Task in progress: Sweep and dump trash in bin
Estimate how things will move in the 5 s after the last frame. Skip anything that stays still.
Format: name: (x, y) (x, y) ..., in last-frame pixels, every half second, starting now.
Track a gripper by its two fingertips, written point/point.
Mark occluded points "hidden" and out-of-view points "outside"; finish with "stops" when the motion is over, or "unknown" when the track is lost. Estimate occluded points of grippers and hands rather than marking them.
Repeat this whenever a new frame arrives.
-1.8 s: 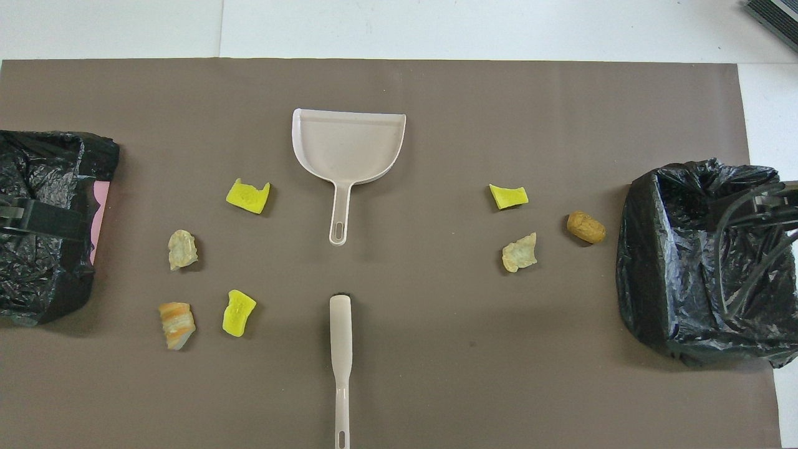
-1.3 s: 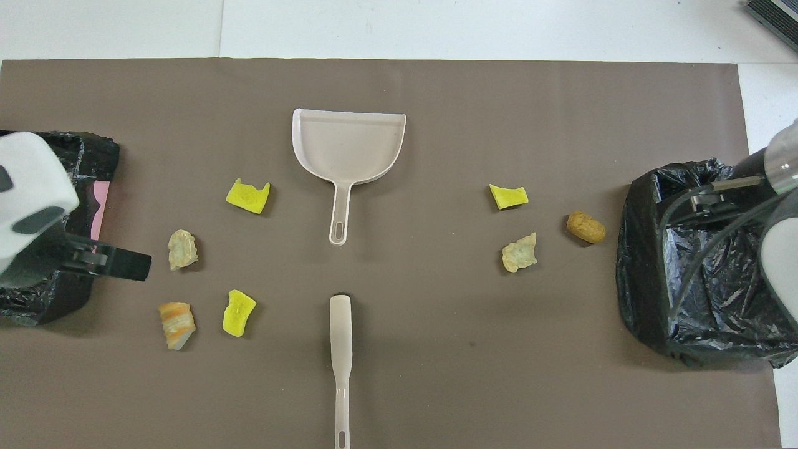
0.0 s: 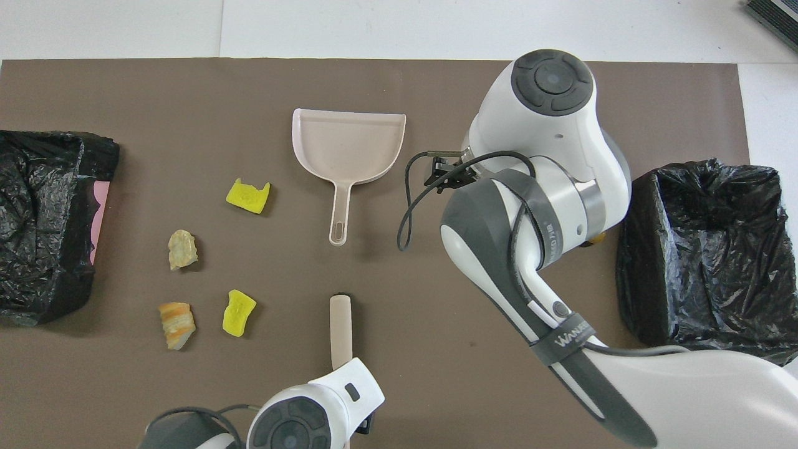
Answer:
beige dustpan: (348, 160) (348, 160) (348, 160) (348, 160) (348, 160) (348, 160) (350, 160) (354, 159) (366, 155) (378, 150) (389, 174)
beige hand brush: (340, 370) (340, 370) (339, 370) (303, 367) (267, 363) (204, 356) (160, 358) (150, 365) (182, 345) (215, 324) (228, 316)
oblong yellow sponge piece: (238, 313) (238, 313) (238, 313) (238, 313) (238, 313) (238, 313) (238, 313) (239, 313) (247, 311) (254, 308) (266, 305)
orange-striped bread chunk: (177, 324) (177, 324) (177, 324) (177, 324) (177, 324) (177, 324) (177, 324) (179, 323) (206, 305) (233, 287) (250, 278)
robot's left gripper: (351, 411)/(298, 402) (359, 422)/(312, 416) (349, 420)/(325, 417) (346, 421)/(333, 419) (295, 427)/(280, 426) (225, 403)/(209, 408) (190, 398)/(175, 407) (188, 395)/(175, 406) (215, 372)/(203, 383) (245, 360)/(232, 367) (250, 351)/(236, 357)
robot's right gripper: (498, 190)/(446, 186) (429, 199)/(381, 188) (376, 217)/(331, 201) (369, 226)/(328, 213) (370, 221)/(336, 212) (373, 215)/(341, 210) (371, 213)/(343, 209) (366, 211)/(348, 209) (369, 204)/(353, 203) (414, 198)/(399, 204) (453, 193)/(444, 207)

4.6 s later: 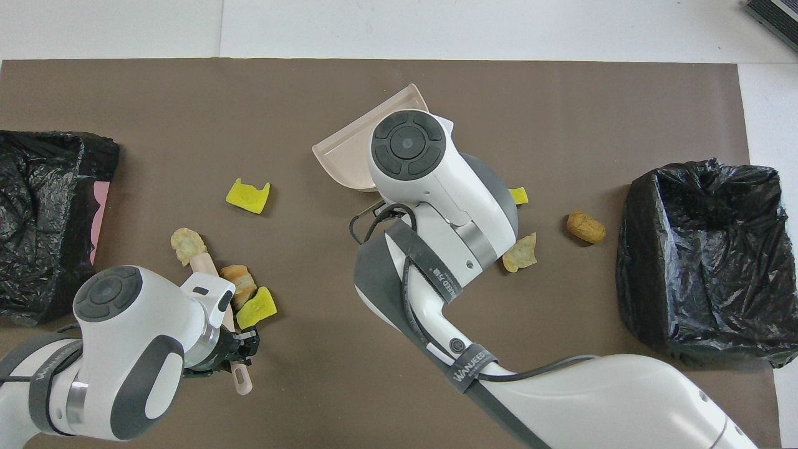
beige dustpan: (380, 150) (392, 183) (407, 250) (395, 268) (390, 271) (389, 269) stops
beige hand brush: (221, 321) (228, 318) (233, 341) (248, 322) (297, 314) (342, 312) (346, 296) (290, 272) (193, 249) (159, 269) (203, 277)
oblong yellow sponge piece: (256, 308) (267, 304) (267, 304) (279, 294) (330, 286) (372, 282) (382, 276) stops
orange-striped bread chunk: (238, 284) (251, 277) (251, 275) (258, 269) (312, 261) (354, 257) (364, 253) stops
rounded pale bread chunk: (187, 246) (190, 248) (191, 246) (191, 246) (191, 246) (191, 246) (191, 246) hidden (191, 246) (193, 247) (226, 248)
robot's left gripper: (246, 357)/(233, 364) (248, 357)/(234, 362) (264, 376)/(251, 384) (279, 356)/(267, 364) (306, 352)/(293, 353) (344, 359)/(331, 357) (355, 345)/(341, 344) (292, 324)/(278, 323) (201, 297)/(186, 298) (163, 318)/(148, 320) (209, 321)/(195, 323)
robot's right gripper: (422, 197)/(407, 205) (458, 195)/(451, 210) (469, 226)/(472, 242) (458, 246)/(461, 262) (454, 253)/(455, 270) stops

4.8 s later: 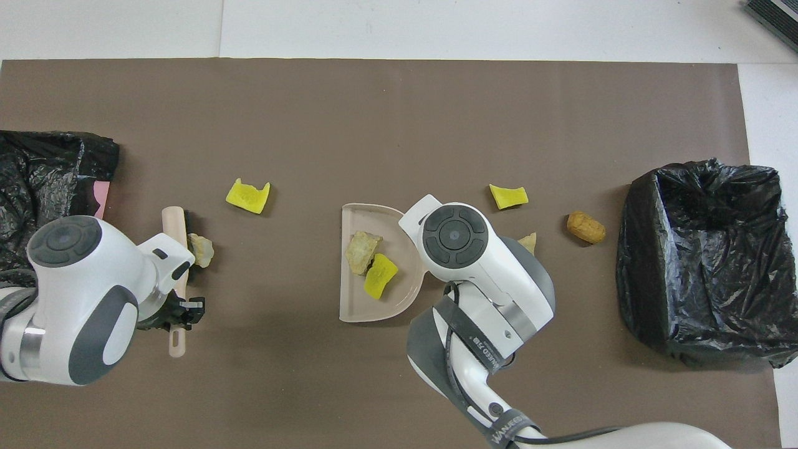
beige hand brush: (176, 279) (248, 273) (313, 290) (360, 301) (331, 267) (279, 206) (265, 204) (283, 225) (314, 252) (323, 255) (315, 241)
notched yellow sponge piece: (248, 196) (272, 190) (299, 190) (314, 191) (314, 191) (314, 191) (317, 194) (333, 217) (354, 250) (365, 268) (363, 264)
oblong yellow sponge piece: (380, 276) (380, 276) (394, 278) (403, 279) (396, 281) (395, 281) (395, 281) (395, 281) (396, 280) (399, 277) (400, 273)
orange-striped bread chunk: (363, 253) (363, 253) (383, 253) (398, 253) (394, 252) (395, 251) (396, 251) (397, 251) (398, 250) (400, 247) (400, 244)
rounded pale bread chunk: (199, 249) (271, 246) (337, 255) (375, 262) (364, 256) (362, 252) (363, 250) (362, 255) (364, 271) (371, 287) (370, 284)
robot's left gripper: (187, 322)/(173, 324) (252, 317)/(239, 318) (323, 333)/(310, 332) (364, 348)/(351, 346) (332, 319)/(318, 317) (264, 250)/(251, 245) (228, 229)/(218, 221) (256, 263)/(247, 254) (300, 303)/(290, 295) (313, 303)/(300, 299) (318, 286)/(304, 285)

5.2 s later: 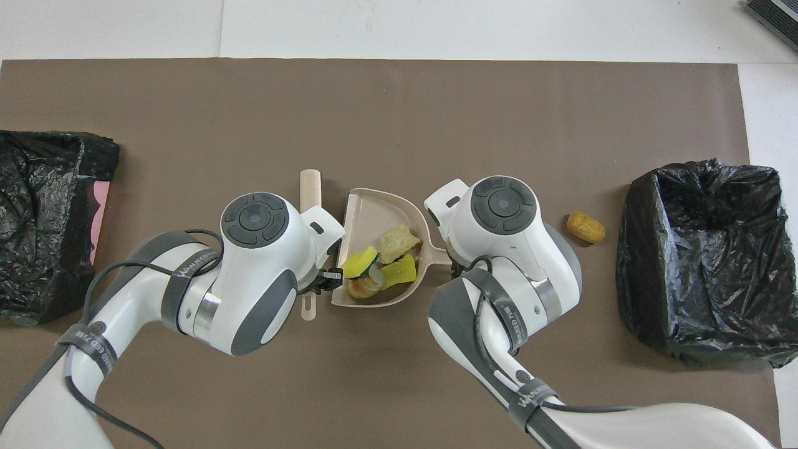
beige dustpan: (391, 251) (402, 232) (444, 206) (549, 188) (644, 182) (703, 208) (757, 242) (779, 263) (769, 273) (776, 276) (786, 276)
beige hand brush: (311, 242) (305, 253) (303, 266) (333, 322) (347, 362) (346, 370) stops
notched yellow sponge piece: (359, 262) (370, 246) (412, 220) (517, 201) (611, 192) (675, 221) (738, 257) (764, 276) (704, 276) (689, 278) (687, 279)
oblong yellow sponge piece: (397, 271) (409, 255) (454, 231) (555, 216) (647, 211) (715, 235) (767, 257) hidden (778, 287) (760, 287) (759, 286)
orange-striped bread chunk: (398, 242) (408, 225) (453, 199) (555, 184) (647, 178) (710, 202) (769, 231) (791, 244) (744, 252) (721, 255) (730, 259)
rounded pale bread chunk: (367, 282) (378, 268) (423, 246) (522, 229) (613, 221) (679, 249) (745, 285) (776, 305) (742, 303) (723, 301) (726, 302)
robot's left gripper: (317, 287)/(304, 287) (315, 295)/(302, 296) (315, 309)/(302, 310) (353, 368)/(339, 369) (354, 418)/(341, 419) (356, 425)/(342, 426) (357, 425)/(340, 426) (373, 391)/(323, 389) (318, 278)/(262, 272) (194, 193)/(126, 187) (90, 205)/(15, 192)
robot's right gripper: (460, 251)/(458, 267) (471, 231)/(470, 247) (516, 209)/(516, 225) (613, 191)/(612, 207) (743, 205)/(741, 221) outside outside outside outside outside outside

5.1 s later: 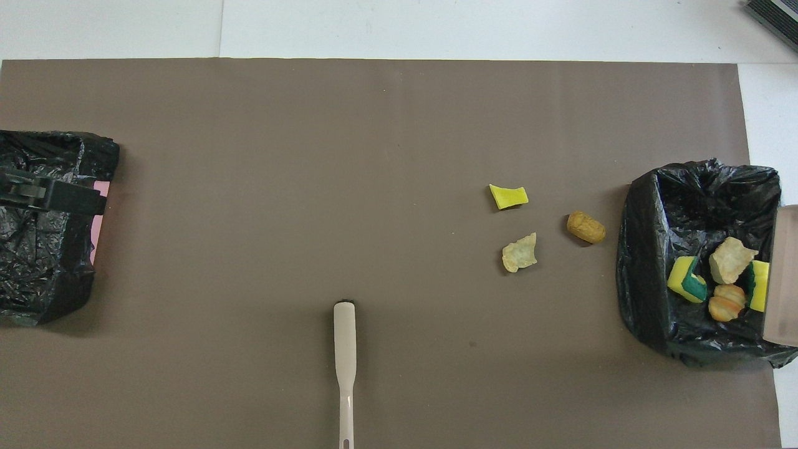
beige dustpan: (788, 276) (713, 243) (676, 236) (576, 214) (455, 186) (414, 187) (394, 184) (381, 178) (372, 175) stops
robot's left gripper: (88, 206)/(12, 193) (89, 206)/(12, 193) (91, 210)/(14, 195) (88, 210)/(11, 195) (82, 209)/(4, 195) (82, 209)/(4, 195) (82, 209)/(4, 195) (82, 209)/(4, 195) (95, 214)/(18, 199) (229, 217)/(165, 204) (332, 233)/(278, 225)
robot's right gripper: outside outside (680, 242)/(673, 259) (569, 247)/(555, 258) (484, 246)/(468, 250) (404, 244)/(388, 244) (379, 230)/(363, 229) (395, 231)/(349, 230) (382, 292)/(333, 297) (378, 353)/(329, 358) (375, 395)/(331, 399)

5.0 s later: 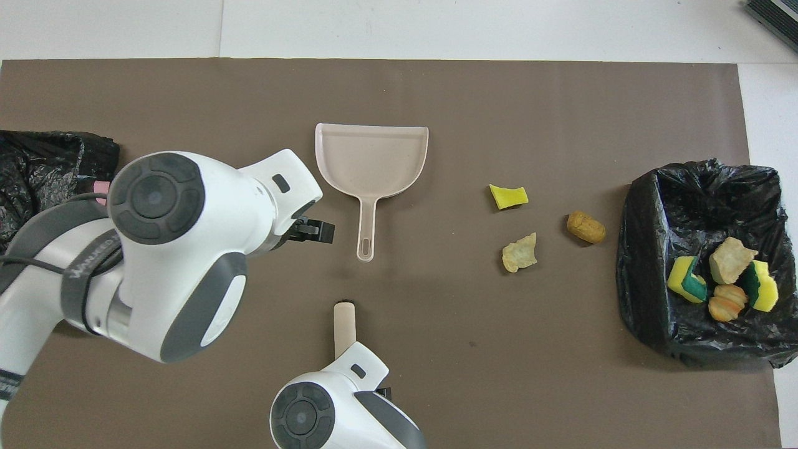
beige dustpan: (372, 175) (372, 175) (372, 175) (372, 175) (372, 168) (354, 162) (364, 187) (374, 212) (384, 237) (383, 240) (381, 243)
beige hand brush: (345, 375) (345, 375) (345, 376) (348, 378) (356, 373) (411, 344) (479, 315) (547, 285) (612, 256) (592, 253) (572, 249)
brown nugget: (586, 227) (586, 227) (586, 227) (586, 227) (586, 227) (586, 227) (586, 227) (586, 228) (585, 228) (560, 230) (535, 231)
robot's left gripper: (326, 232)/(272, 224) (376, 231)/(328, 227) (387, 234)/(341, 230) (376, 230)/(357, 229) (365, 225)/(350, 221) (314, 227)/(300, 217) (287, 228)/(279, 214) (291, 242)/(286, 227) (314, 259)/(310, 244) (308, 273)/(304, 255) (305, 283)/(299, 259)
robot's right gripper: (376, 394)/(330, 398) (368, 402)/(333, 403) (367, 408)/(339, 409) (359, 413)/(346, 413) (377, 404)/(363, 403) (427, 377)/(413, 375) (510, 316)/(495, 315) (606, 279)/(591, 278) (624, 279)/(609, 279) (593, 282)/(579, 283) (565, 274)/(551, 276)

